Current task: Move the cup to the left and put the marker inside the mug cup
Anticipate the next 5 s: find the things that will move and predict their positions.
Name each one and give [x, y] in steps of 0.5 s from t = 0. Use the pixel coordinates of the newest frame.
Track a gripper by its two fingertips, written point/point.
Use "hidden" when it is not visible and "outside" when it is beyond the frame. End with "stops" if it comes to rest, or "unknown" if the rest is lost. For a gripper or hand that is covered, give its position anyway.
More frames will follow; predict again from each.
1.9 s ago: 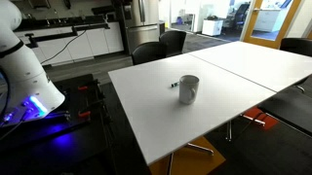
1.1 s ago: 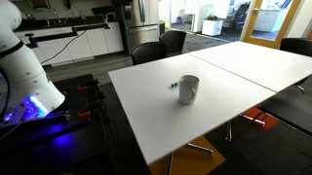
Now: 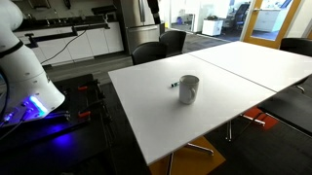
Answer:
white ceramic mug: [189, 89] [189, 89] [189, 89] [189, 89] [189, 89] [189, 89] [189, 89] [189, 89] [189, 89] [191, 88] [194, 86]
gripper: [159, 24]/[156, 20] [176, 36]/[179, 29] [183, 51]/[189, 44] [188, 62]/[192, 53] [190, 67]/[193, 58] [192, 68]/[195, 60] [192, 73]/[196, 65] [192, 79]/[196, 71] [191, 85]/[195, 77] [192, 86]/[194, 82] [194, 84]/[194, 83]

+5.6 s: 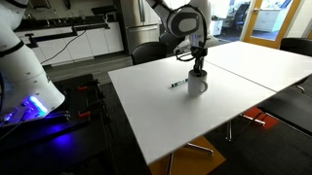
white ceramic mug: [197, 83] [200, 78] [201, 76] stops
gripper: [199, 78]/[199, 77] [201, 73]/[201, 72] [201, 71]/[200, 70] [200, 71]/[200, 70] [203, 65]/[201, 60] [197, 57]/[194, 53] [183, 58]/[179, 56] [182, 68]/[176, 65] [185, 76]/[177, 71] [186, 80]/[178, 75] [185, 86]/[177, 80]

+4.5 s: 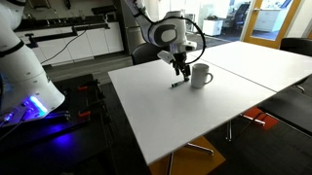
green marker: [180, 83] [180, 83] [181, 83] [182, 84] [179, 80] [178, 73] [181, 64] [189, 57] [197, 52] [205, 48] [209, 50]
gripper: [186, 80]/[178, 75] [185, 86]/[177, 81] [183, 86]/[179, 83] [182, 85]/[181, 84] [179, 82]/[177, 80] [177, 75]/[175, 73] [180, 66]/[178, 66] [188, 56]/[187, 56] [199, 48]/[198, 47] [203, 51]/[203, 50] [207, 52]/[207, 51]

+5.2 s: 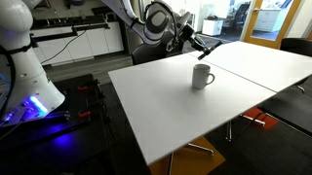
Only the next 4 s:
green marker: [210, 51] [210, 54] [209, 57] [208, 62] [202, 74] stops
gripper: [209, 52]/[209, 51] [209, 56]/[209, 55] [209, 59]/[209, 58] [208, 62]/[208, 61] [208, 63]/[207, 60] [210, 57]/[210, 52] [211, 48]/[211, 42] [201, 43]/[200, 38] [192, 42]/[189, 37]

